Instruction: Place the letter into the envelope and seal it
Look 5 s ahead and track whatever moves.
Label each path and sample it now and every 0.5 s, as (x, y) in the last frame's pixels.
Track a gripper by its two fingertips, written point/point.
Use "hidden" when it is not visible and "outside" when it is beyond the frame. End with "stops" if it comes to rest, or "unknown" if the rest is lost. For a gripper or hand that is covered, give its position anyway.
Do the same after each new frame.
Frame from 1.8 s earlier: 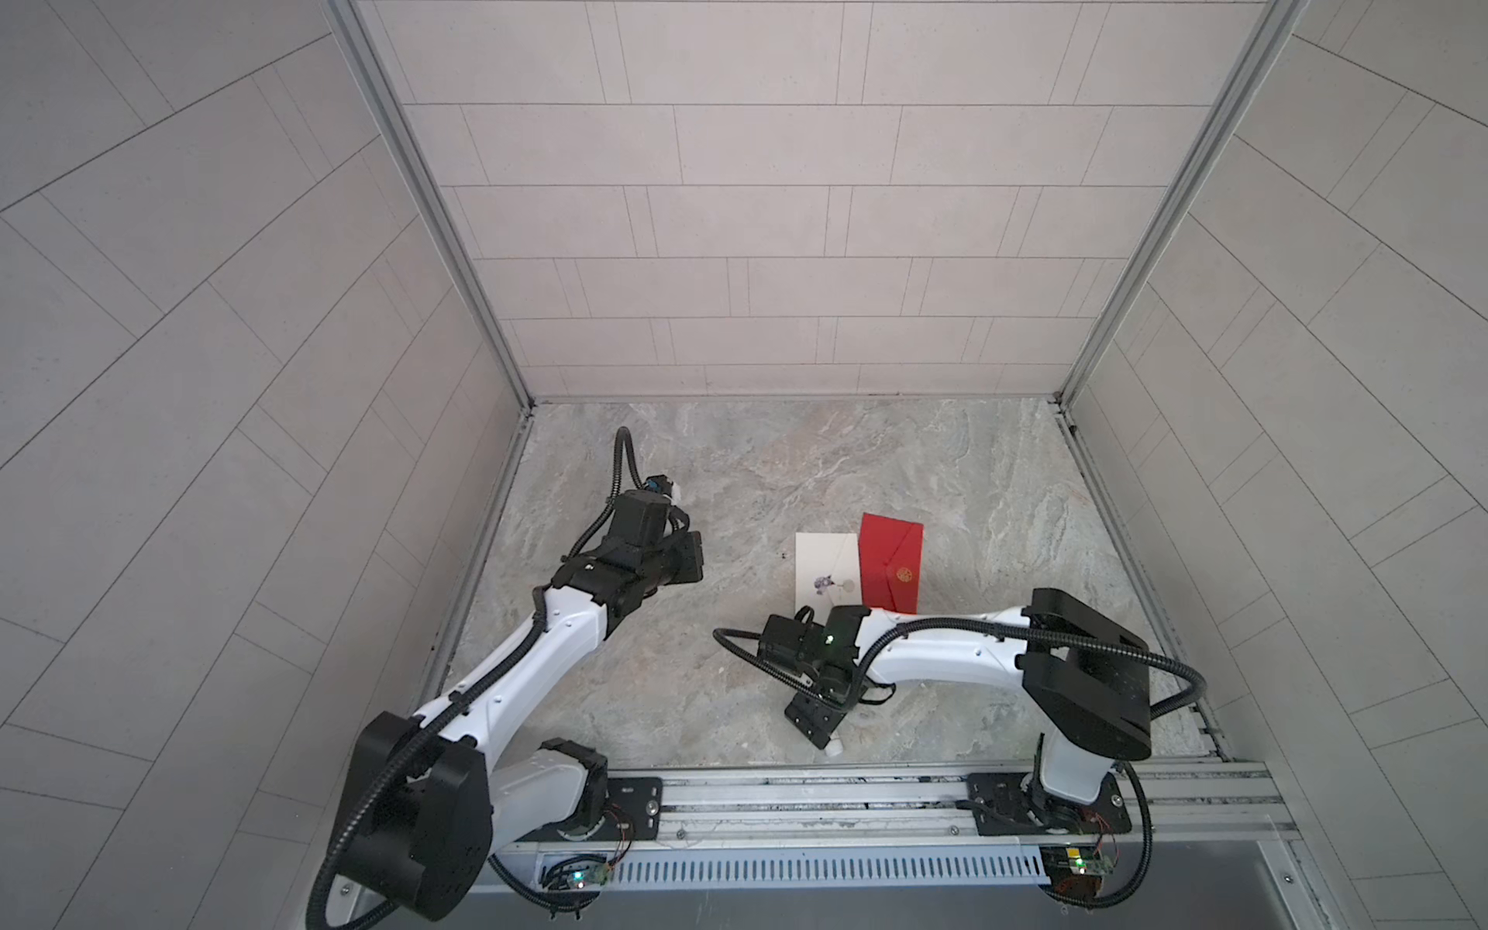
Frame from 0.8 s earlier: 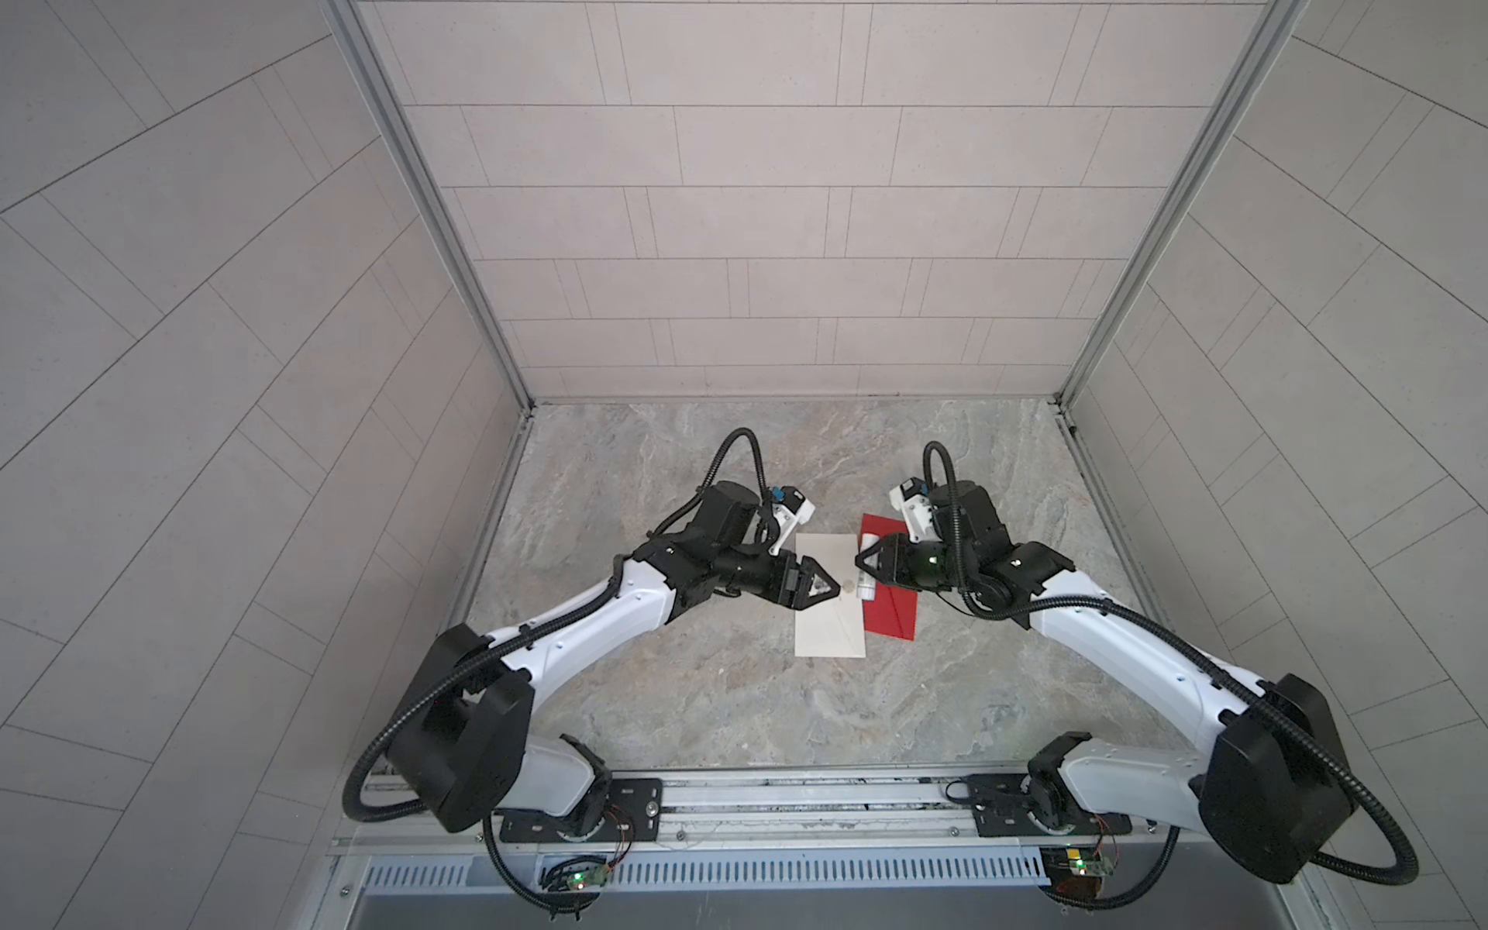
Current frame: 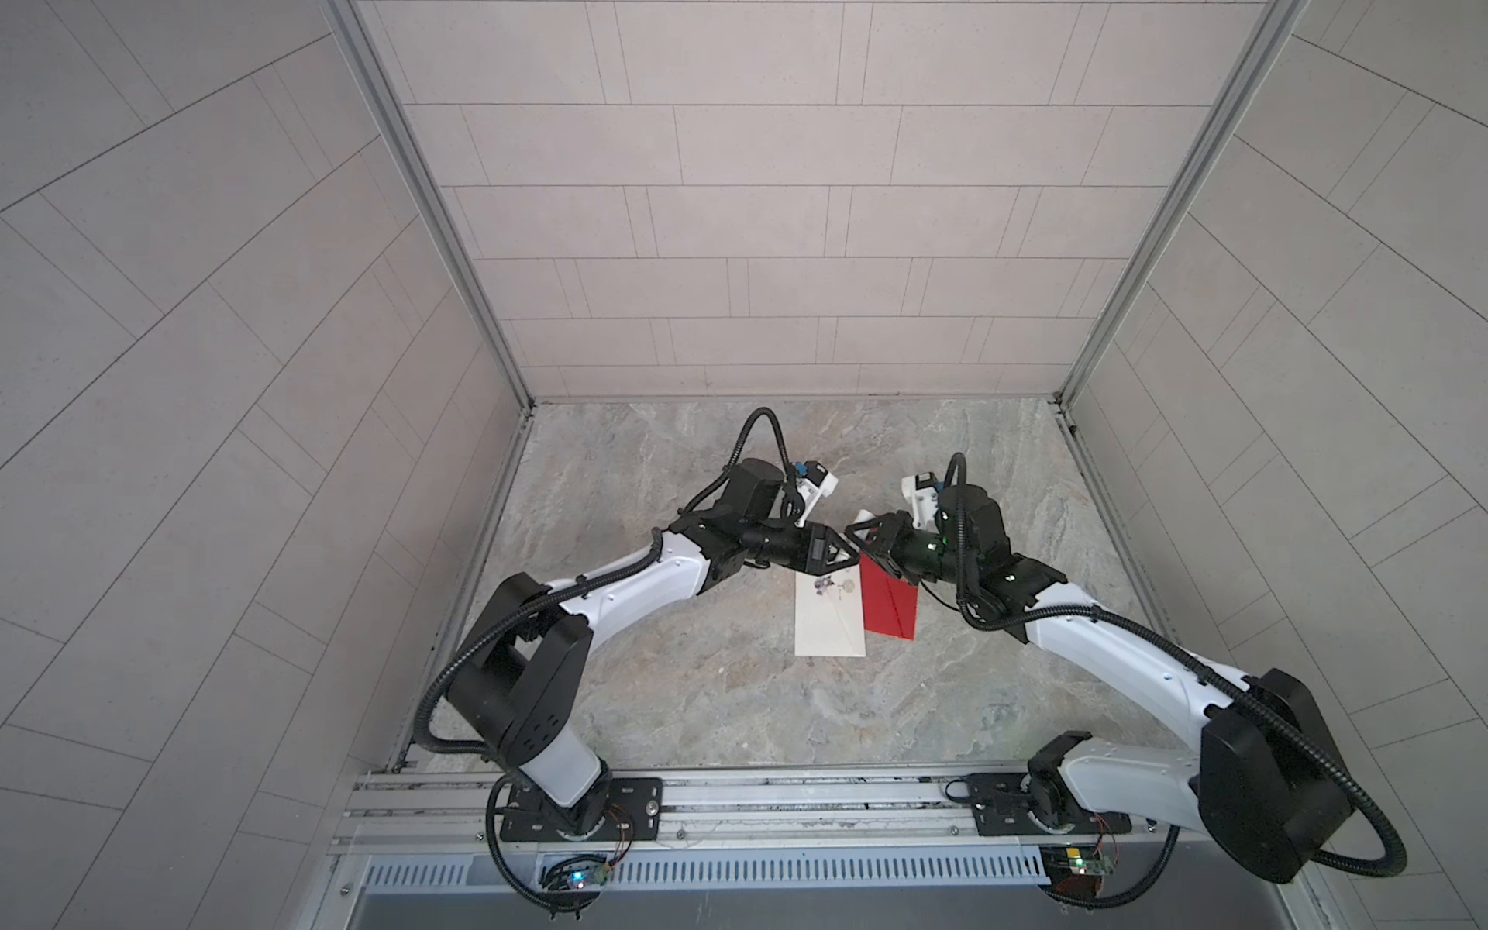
white glue stick: (851, 535) (835, 533) (819, 534) (809, 537) (813, 542) (825, 557) (832, 576) stops
translucent glue cap: (863, 516) hidden hidden hidden hidden hidden (886, 560) (874, 567) (867, 568) (861, 570) (855, 575)
left gripper: (853, 563)/(853, 551) (838, 559)/(830, 546) (821, 557)/(807, 544) (811, 560)/(795, 549) (815, 565)/(800, 552) (825, 579)/(811, 565) (828, 597)/(814, 582) (829, 604)/(815, 588) stops
right gripper: (849, 535)/(851, 523) (911, 562)/(914, 550) (964, 595)/(968, 583) (967, 621)/(972, 609) (963, 618)/(967, 607) (938, 593)/(941, 583) (900, 568)/(900, 557) (879, 566)/(877, 556) (871, 566)/(869, 557) stops

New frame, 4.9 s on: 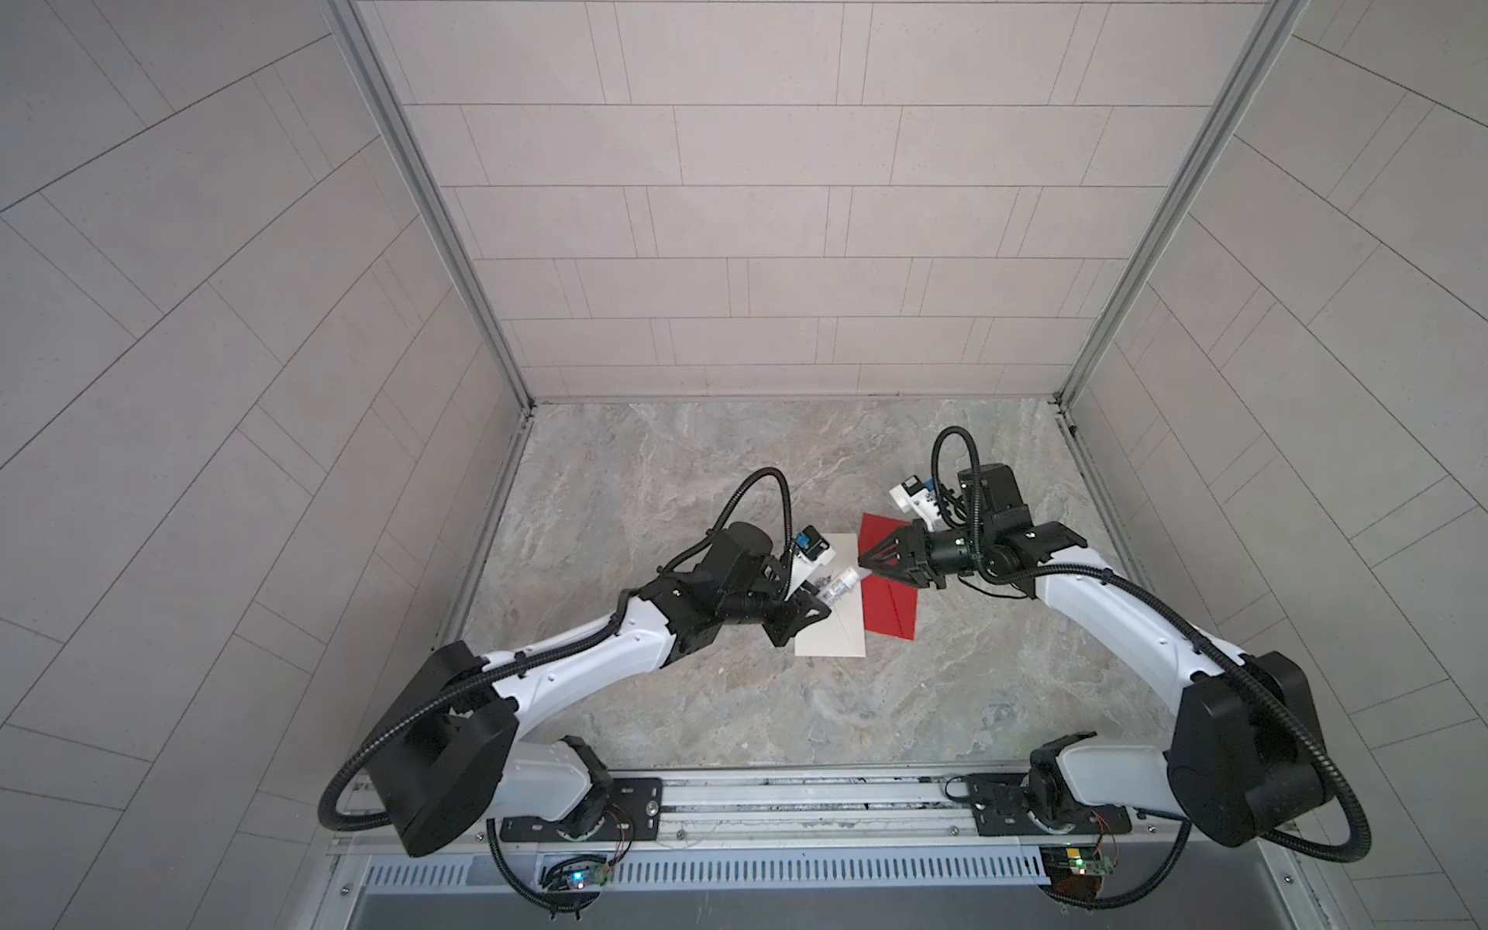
white glue stick: (837, 586) (832, 589) (826, 593) (821, 591) (804, 573) (781, 553) hidden hidden hidden hidden hidden
translucent glue cap: (856, 574) (848, 576) (839, 578) (835, 579) hidden (788, 537) hidden hidden hidden hidden hidden
left gripper: (830, 609)/(816, 593) (826, 613)/(812, 596) (823, 616)/(809, 600) (825, 608)/(810, 593) (814, 587)/(798, 572) (785, 587)/(777, 567) (785, 602)/(788, 574) (794, 602)/(797, 574) stops
right gripper: (863, 567)/(860, 558) (853, 571)/(850, 562) (843, 574)/(839, 565) (831, 577)/(828, 567) (831, 581)/(831, 570) (839, 591)/(839, 575) (829, 597)/(824, 576) (822, 596)/(818, 574) stops

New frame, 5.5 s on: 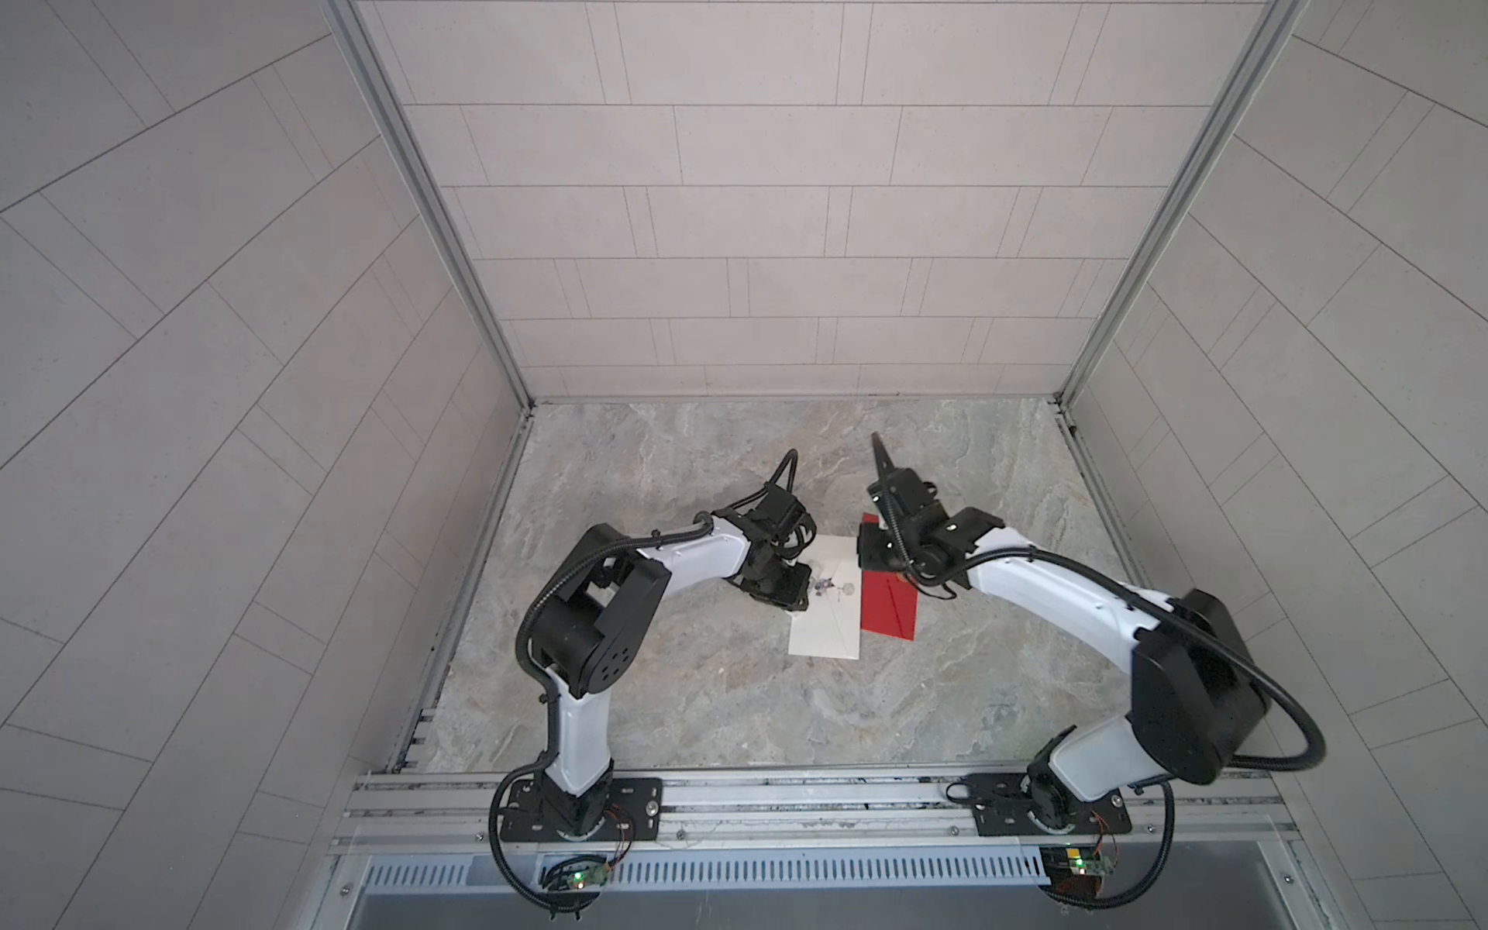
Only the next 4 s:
left gripper: (804, 607)/(809, 579) (825, 628)/(839, 600) (825, 624)/(843, 595) (669, 582)/(698, 562) (549, 547)/(586, 537) stops
right gripper: (863, 565)/(860, 544) (965, 565)/(972, 544) (961, 573)/(968, 552) (972, 569)/(981, 543) (975, 562)/(984, 535) (963, 557)/(968, 533) stops

